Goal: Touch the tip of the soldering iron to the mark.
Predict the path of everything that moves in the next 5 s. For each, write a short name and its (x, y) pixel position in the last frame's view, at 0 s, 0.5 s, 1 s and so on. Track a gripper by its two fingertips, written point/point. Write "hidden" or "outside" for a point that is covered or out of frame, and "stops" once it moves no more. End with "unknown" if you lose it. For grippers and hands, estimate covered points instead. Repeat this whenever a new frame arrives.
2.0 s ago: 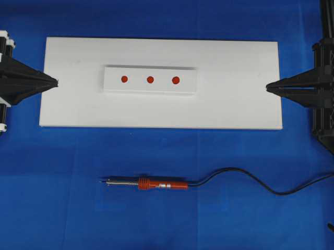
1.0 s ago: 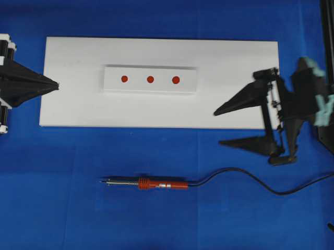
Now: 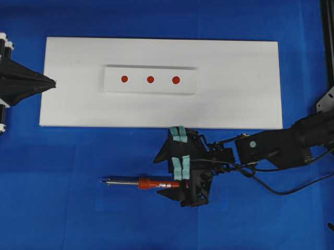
red-handled soldering iron: (148, 183) (148, 183) (146, 180) (154, 179) (164, 164) (164, 155) (167, 85) (169, 66) (175, 59) (184, 64) (185, 65)
robot's right gripper: (158, 197)/(158, 162) (152, 201)/(153, 169) (154, 188)/(154, 184) (158, 184)/(158, 180) (169, 169)/(169, 164) (169, 161)/(169, 156) (170, 92)/(171, 87) (173, 60)/(174, 55) (179, 64)/(180, 59) (192, 68)/(193, 63) (191, 67)/(192, 63)

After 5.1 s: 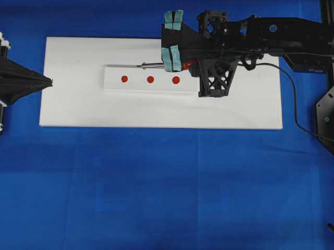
red-handled soldering iron: (185, 65) (179, 69) (172, 73) (169, 76) (169, 76) (169, 75) (169, 61) (174, 55) (192, 58) (209, 61) (209, 61)
robot's right gripper: (192, 67)/(192, 63) (187, 70)/(188, 66) (175, 76)/(175, 72) (175, 78)/(175, 73) (175, 78)/(175, 74) (175, 78)/(175, 73) (176, 63)/(177, 58) (179, 57)/(180, 52) (202, 61)/(202, 56) (217, 63)/(218, 58) (217, 63)/(218, 59)

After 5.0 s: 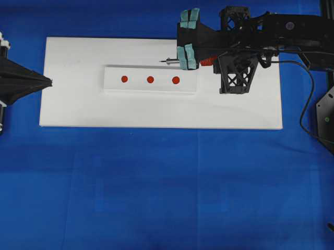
red-handled soldering iron: (209, 61) (208, 61) (202, 68) (195, 76) (194, 77) (195, 77) (194, 77) (197, 69) (200, 58) (202, 49) (231, 55)
robot's right gripper: (217, 63)/(218, 58) (217, 63)/(217, 59) (208, 71)/(209, 66) (201, 80)/(201, 75) (201, 80)/(201, 76) (201, 80)/(201, 76) (200, 80)/(201, 76) (204, 76)/(205, 72) (209, 51)/(210, 46) (211, 50)/(212, 45) (240, 57)/(241, 52)

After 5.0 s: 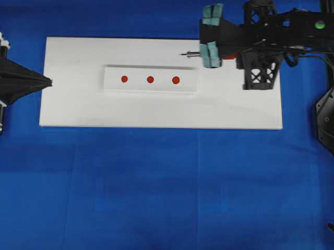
red-handled soldering iron: (232, 55) (238, 56) (237, 59) (231, 68) (224, 77) (222, 79) (222, 79) (223, 73) (223, 68) (225, 75) (229, 102)
robot's right gripper: (240, 57)/(241, 52) (245, 58)/(246, 53) (245, 59)/(245, 54) (236, 71)/(236, 66) (229, 79)/(230, 75) (228, 81)/(228, 77) (228, 81)/(228, 77) (228, 81)/(228, 77) (230, 80)/(230, 75) (236, 57)/(237, 51) (236, 57)/(236, 52)

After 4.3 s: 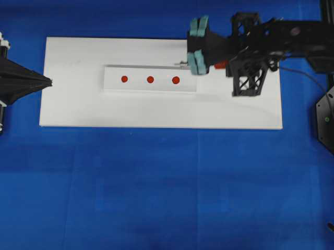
red-handled soldering iron: (224, 65) (228, 92) (232, 119) (236, 146) (206, 149) (176, 151) (158, 156) (159, 171) (157, 177) stops
robot's right gripper: (231, 66)/(231, 61) (236, 56)/(237, 51) (235, 82)/(236, 77) (240, 149)/(241, 143) (230, 156)/(231, 151) (179, 158)/(180, 153) (161, 161)/(162, 156) (160, 175)/(160, 170) (161, 181)/(161, 177) (158, 189)/(160, 169) (160, 193)/(162, 161)

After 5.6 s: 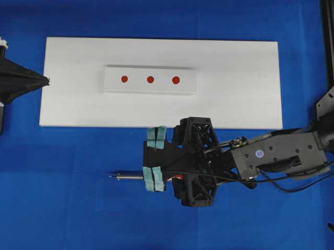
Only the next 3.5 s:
robot's right gripper: (170, 183)/(174, 147) (164, 148)/(170, 113) (160, 100)/(169, 67) (204, 87)/(213, 49) (282, 84)/(290, 45) (296, 96)/(302, 59) (294, 98)/(299, 64) (293, 100)/(297, 66)

